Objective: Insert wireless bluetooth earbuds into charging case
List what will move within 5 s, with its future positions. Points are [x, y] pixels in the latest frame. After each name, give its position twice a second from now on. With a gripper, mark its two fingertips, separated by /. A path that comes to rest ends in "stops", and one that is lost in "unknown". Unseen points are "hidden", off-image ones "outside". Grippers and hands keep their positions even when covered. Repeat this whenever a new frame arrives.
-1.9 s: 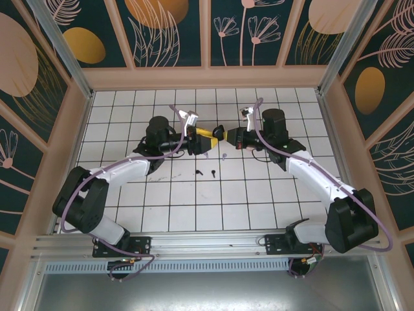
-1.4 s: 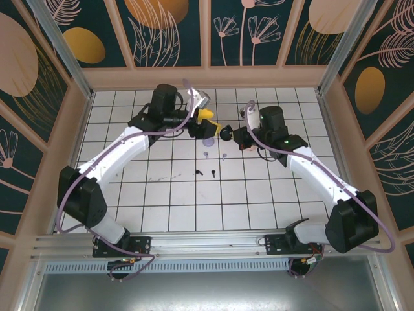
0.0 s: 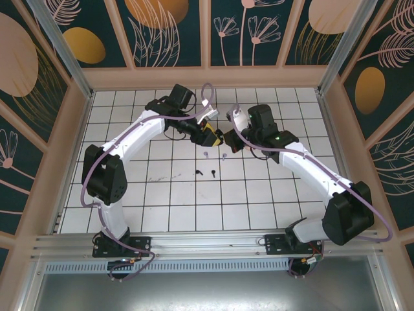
black charging case: [219, 137] [208, 127] [197, 116] [182, 104] [165, 93] [162, 92] [160, 91] [160, 92] [160, 93] [168, 101] [177, 107]
robot's left gripper: [217, 136]/[220, 142] [218, 138]/[219, 141] [204, 130]/[206, 132] [179, 105]/[182, 107] [165, 96]/[169, 97] [162, 95]/[166, 96] [161, 95]/[165, 95] [161, 95]/[165, 96] [160, 96]/[164, 97] [167, 102]/[171, 104] [180, 120]/[184, 124]
robot's right gripper: [224, 135]/[224, 135] [224, 135]/[224, 135] [226, 133]/[236, 128] [214, 159]/[223, 155] [197, 167]/[204, 161] [194, 173]/[200, 167] [194, 173]/[199, 168] [195, 172]/[198, 169] [197, 168]/[199, 167] [205, 136]/[207, 135] [209, 112]/[212, 110]

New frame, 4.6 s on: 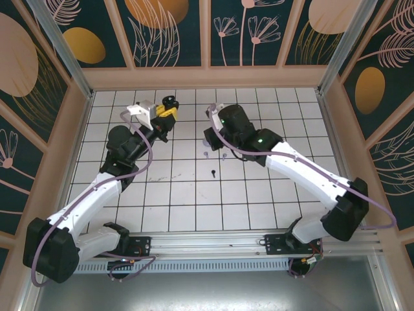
black charging case: [170, 103] [179, 108] [188, 114] [197, 119] [197, 119] [197, 118] [197, 118] [198, 118] [196, 115] [191, 116] [190, 118]
robot's left gripper: [170, 106]/[174, 108] [184, 122]/[187, 125] [198, 123]/[200, 127] [198, 121]/[201, 126] [198, 120]/[201, 124] [199, 120]/[202, 124] [199, 120]/[202, 124] [199, 120]/[202, 125] [196, 117]/[199, 121] [192, 118]/[195, 122] [189, 119]/[192, 124]
robot's right gripper: [207, 131]/[209, 129] [209, 109]/[211, 108] [203, 110]/[205, 108] [202, 113]/[204, 112] [199, 114]/[201, 112] [197, 113]/[199, 111] [197, 113]/[199, 112] [194, 120]/[198, 117] [203, 112]/[218, 105] [222, 141]/[235, 140] [212, 168]/[220, 167]

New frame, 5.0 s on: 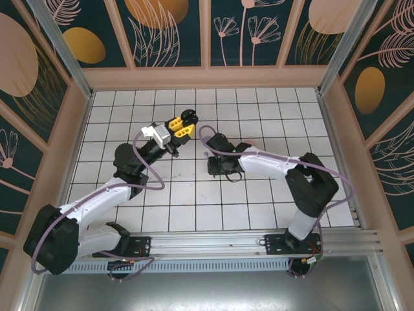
robot's left gripper: [189, 119]/[192, 124] [188, 120]/[192, 125] [188, 121]/[192, 125] [188, 121]/[192, 125] [188, 121]/[192, 125] [189, 121]/[192, 125] [193, 122]/[196, 127] [198, 119]/[200, 123] stops
robot's right gripper: [212, 168]/[220, 167] [210, 169]/[217, 169] [209, 170]/[215, 169] [208, 171]/[214, 170] [211, 171]/[214, 170] [215, 142]/[219, 142] [218, 99]/[222, 99] [204, 102]/[207, 102] [200, 105]/[203, 105] stops

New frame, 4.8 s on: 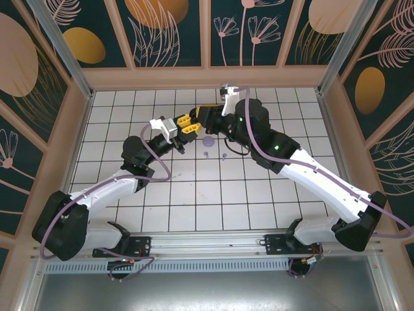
black charging case: [196, 116] [196, 116] [196, 115] [197, 116] [199, 118] [203, 125] [206, 130] [200, 137] [182, 158] [179, 160] [175, 161]
robot's left gripper: [198, 118]/[200, 122] [197, 117]/[200, 121] [197, 117]/[200, 121] [197, 117]/[200, 121] [199, 120]/[202, 124] [203, 126]/[205, 131] [203, 123]/[206, 127] [204, 139]/[207, 140] [183, 159]/[186, 158] [179, 162]/[184, 161] [163, 157]/[175, 154]
robot's right gripper: [199, 107]/[202, 106] [198, 106]/[201, 106] [197, 111]/[200, 110] [199, 111]/[212, 109] [205, 90]/[214, 90] [198, 107]/[200, 107] [236, 120]/[241, 120] [245, 140]/[251, 141] [241, 139]/[247, 140] [237, 139]/[245, 141] [231, 137]/[243, 140]

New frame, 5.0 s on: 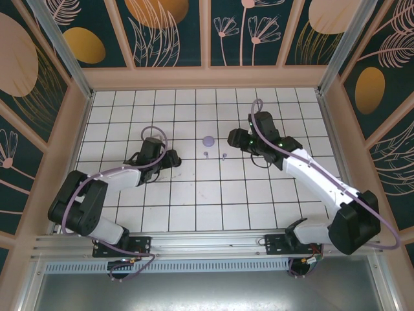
purple charging case: [208, 141] [208, 141] [208, 141] [208, 141] [208, 141] [211, 138] [213, 135] [214, 131] [214, 126] [215, 121] [214, 121]
robot's left gripper: [163, 157]/[174, 154] [148, 133]/[170, 128] [136, 125]/[158, 117] [142, 125]/[163, 118] [151, 121]/[172, 115] [151, 118]/[172, 113] [157, 129]/[174, 123] [178, 132]/[192, 131] [201, 128]/[209, 130] [207, 124]/[215, 125] [212, 121]/[217, 122]
robot's right gripper: [231, 137]/[243, 140] [218, 130]/[230, 132] [206, 124]/[218, 125] [201, 136]/[214, 134] [202, 140]/[214, 135] [203, 142]/[213, 139] [206, 140]/[215, 138] [215, 112]/[223, 117] [214, 111]/[220, 120] [213, 114]/[218, 122] [211, 114]/[216, 122]

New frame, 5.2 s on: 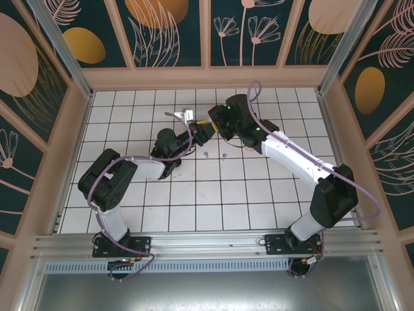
purple charging case: [213, 121] [214, 121] [217, 123] [224, 126] [227, 130] [227, 129] [227, 128] [226, 128] [226, 128] [227, 126] [228, 123]
robot's left gripper: [214, 120]/[217, 121] [215, 121]/[217, 121] [216, 122]/[218, 123] [225, 129]/[226, 130] [227, 132]/[228, 134] [227, 132]/[228, 134] [226, 131]/[227, 132] stops
robot's right gripper: [211, 113]/[216, 122] [212, 113]/[217, 122] [228, 99]/[237, 113] [244, 121]/[258, 126] [231, 132]/[243, 129] [236, 132]/[247, 132] [239, 134]/[249, 133] [233, 133]/[240, 132] [231, 131]/[237, 130] [230, 129]/[234, 129] [232, 124]/[232, 124]

